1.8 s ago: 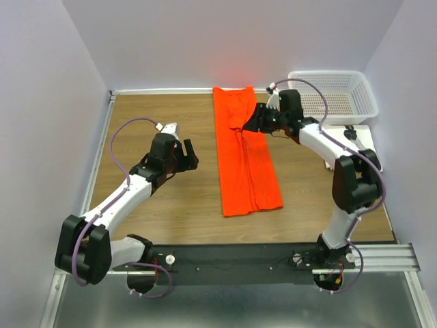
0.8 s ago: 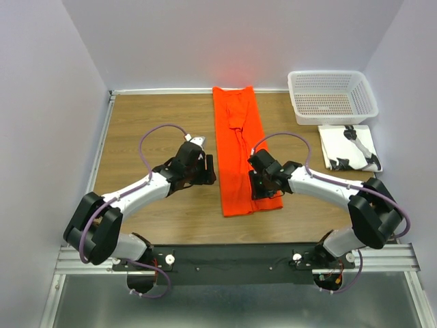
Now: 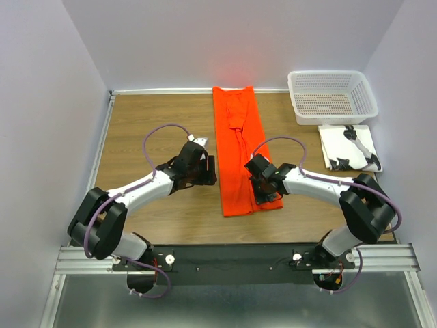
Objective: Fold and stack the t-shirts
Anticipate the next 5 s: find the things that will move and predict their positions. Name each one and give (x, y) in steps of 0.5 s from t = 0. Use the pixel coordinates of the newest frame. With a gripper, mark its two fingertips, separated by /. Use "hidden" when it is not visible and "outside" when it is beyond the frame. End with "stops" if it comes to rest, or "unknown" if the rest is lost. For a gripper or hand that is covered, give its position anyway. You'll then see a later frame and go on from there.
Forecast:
orange t-shirt: (244, 155) (244, 155) (242, 156) (242, 156) (242, 156) (242, 156) (242, 156) (242, 156) (239, 164) (236, 165) (234, 150)
robot's left gripper: (202, 178)/(216, 179) (203, 179)/(217, 181) (206, 185)/(220, 187) (207, 193)/(221, 195) (210, 200)/(224, 202) (211, 203)/(225, 205) (214, 210)/(224, 211) (221, 212)/(224, 213) (220, 224)/(220, 224) (215, 199)/(215, 199) (209, 155)/(209, 155)
robot's right gripper: (257, 202)/(258, 202) (257, 202)/(257, 202) (253, 207)/(253, 207) (263, 198)/(272, 198) (275, 207)/(284, 209) (275, 208)/(279, 209) (275, 209)/(275, 209) (275, 209)/(275, 209) (272, 216)/(272, 216) (267, 190)/(267, 190) (261, 156)/(261, 156)

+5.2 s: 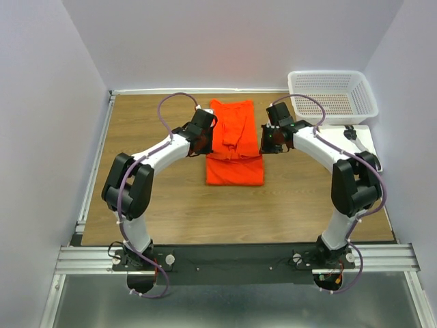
orange t-shirt: (234, 144) (234, 143) (234, 143) (234, 143) (232, 146) (230, 150) (228, 152) (228, 152) (229, 153) (230, 154) (232, 154)
robot's left gripper: (207, 150)/(207, 150) (207, 151)/(207, 151) (200, 143)/(215, 144) (222, 170)/(224, 170) (221, 181)/(223, 181) (211, 191)/(215, 191) (206, 189)/(208, 189) (205, 198)/(205, 198) (203, 185)/(205, 185) (204, 189)/(204, 189) (201, 185)/(204, 185)
robot's right gripper: (261, 152)/(261, 152) (261, 152)/(261, 152) (255, 146)/(260, 146) (240, 153)/(241, 153) (234, 153)/(235, 153) (227, 144)/(229, 144) (210, 161)/(211, 161) (210, 148)/(211, 149) (227, 144)/(229, 145) (248, 192)/(250, 193) (255, 178)/(257, 180)

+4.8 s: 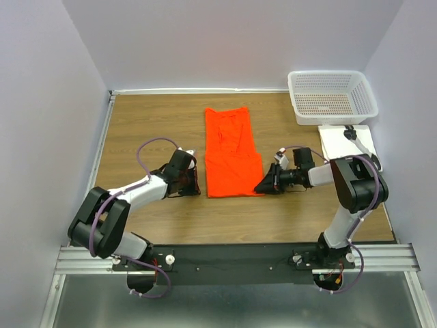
robot's left gripper: (200, 192)/(200, 192) (212, 163)/(215, 162) (207, 157)/(210, 157) (190, 150)/(204, 148) (186, 176)/(202, 175) (192, 182)/(207, 183) (191, 187)/(206, 188) (201, 192)/(212, 194) (203, 193)/(212, 194) stops
robot's right gripper: (255, 188)/(257, 190) (252, 152)/(254, 154) (253, 154)/(256, 156) (255, 154)/(262, 156) (257, 186)/(268, 187) (257, 191)/(264, 192) (258, 192)/(258, 192) stops

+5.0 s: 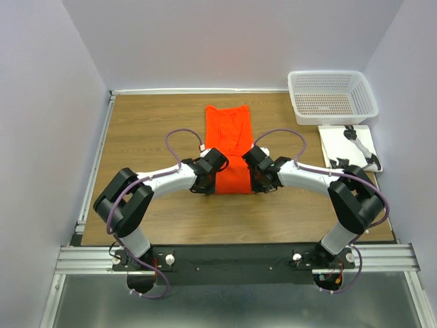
orange t-shirt: (230, 152) (229, 161) (229, 175) (230, 175) (231, 169) (230, 163) (230, 159) (230, 154) (228, 151) stops
robot's left gripper: (207, 192)/(209, 192) (204, 206)/(204, 206) (204, 209)/(204, 209) (202, 174)/(202, 174) (207, 156)/(207, 156) (208, 153)/(208, 153) (207, 149)/(207, 149) (207, 141)/(207, 141) (196, 132)/(212, 130) (190, 154)/(207, 152) (197, 164)/(209, 162)
robot's right gripper: (256, 191)/(256, 191) (252, 208)/(252, 208) (255, 208)/(255, 208) (257, 180)/(257, 180) (257, 163)/(257, 163) (255, 158)/(255, 158) (253, 153)/(253, 153) (254, 147)/(254, 147) (251, 138)/(259, 138) (250, 152)/(261, 154) (247, 171)/(255, 173)

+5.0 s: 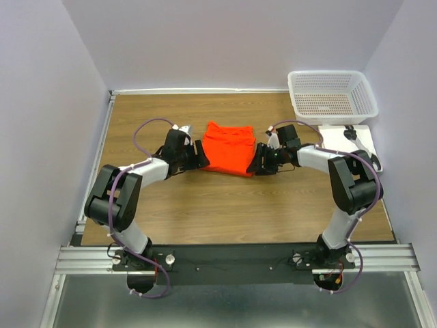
orange t-shirt: (227, 150) (225, 155) (224, 166) (237, 169) stops
robot's left gripper: (196, 164)/(209, 162) (205, 174)/(206, 174) (211, 192)/(212, 192) (265, 189)/(276, 191) (224, 156)/(235, 155) (205, 163)/(218, 161) (206, 168)/(217, 166) (214, 168)/(216, 168) (217, 169)/(217, 169) stops
robot's right gripper: (247, 170)/(255, 173) (250, 181)/(250, 182) (256, 191)/(256, 191) (277, 162)/(281, 163) (271, 147)/(278, 149) (226, 160)/(236, 160) (226, 166)/(235, 166) (232, 168)/(232, 168) (232, 165)/(232, 165) (227, 161)/(227, 161) (221, 160)/(221, 160)

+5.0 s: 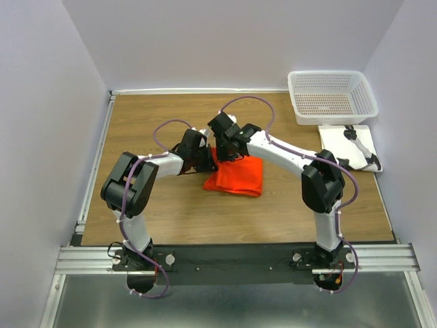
orange t-shirt: (235, 170) (234, 171) (235, 172) (236, 172) (236, 172) (232, 169) (223, 166) stops
robot's left gripper: (218, 169)/(218, 169) (218, 169)/(218, 169) (216, 171)/(217, 171) (190, 172)/(200, 169) (225, 162)/(228, 162) (218, 192)/(218, 192) (191, 168)/(197, 167) (187, 162)/(195, 160) (193, 155)/(202, 154) (196, 148)/(201, 147) (200, 155)/(202, 155)
robot's right gripper: (221, 160)/(221, 160) (217, 164)/(217, 164) (215, 163)/(221, 163) (238, 160)/(246, 160) (255, 171)/(259, 172) (256, 191)/(259, 193) (252, 174)/(255, 175) (243, 160)/(246, 162) (252, 188)/(254, 189) (220, 137)/(224, 139) (209, 140)/(212, 144)

